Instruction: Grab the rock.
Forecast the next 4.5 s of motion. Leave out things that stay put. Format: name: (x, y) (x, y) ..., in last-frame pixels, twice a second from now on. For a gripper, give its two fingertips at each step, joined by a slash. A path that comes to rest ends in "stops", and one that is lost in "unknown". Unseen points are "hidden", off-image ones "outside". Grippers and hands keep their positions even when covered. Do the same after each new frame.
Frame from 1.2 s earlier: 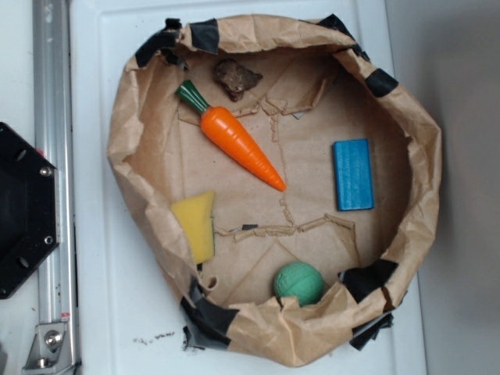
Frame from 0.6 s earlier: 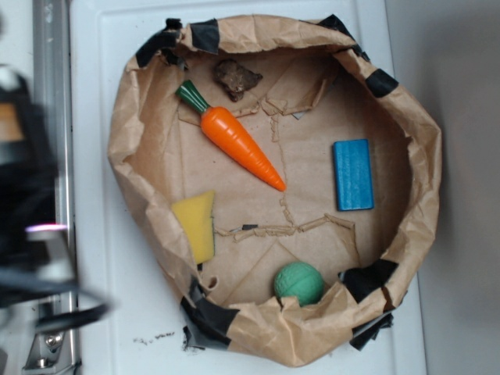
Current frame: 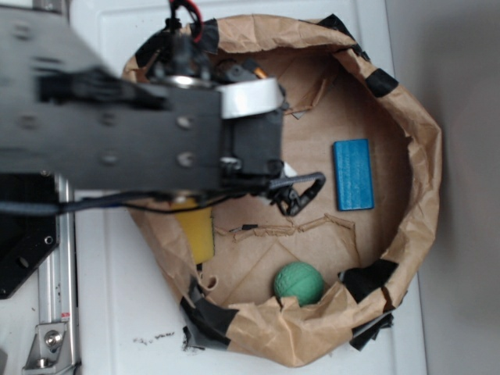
orange toy carrot: hidden (233, 138) (233, 138) (233, 138) (233, 138) (230, 142) (227, 148) stops
black robot gripper: (205, 150)/(258, 125) (216, 127)/(268, 104) (217, 112)/(270, 91) (214, 102)/(266, 82) (210, 91)/(261, 73) (213, 91)/(256, 71) (219, 92)/(251, 70) (223, 97)/(247, 74) (216, 119)/(250, 100) (211, 137)/(252, 121)

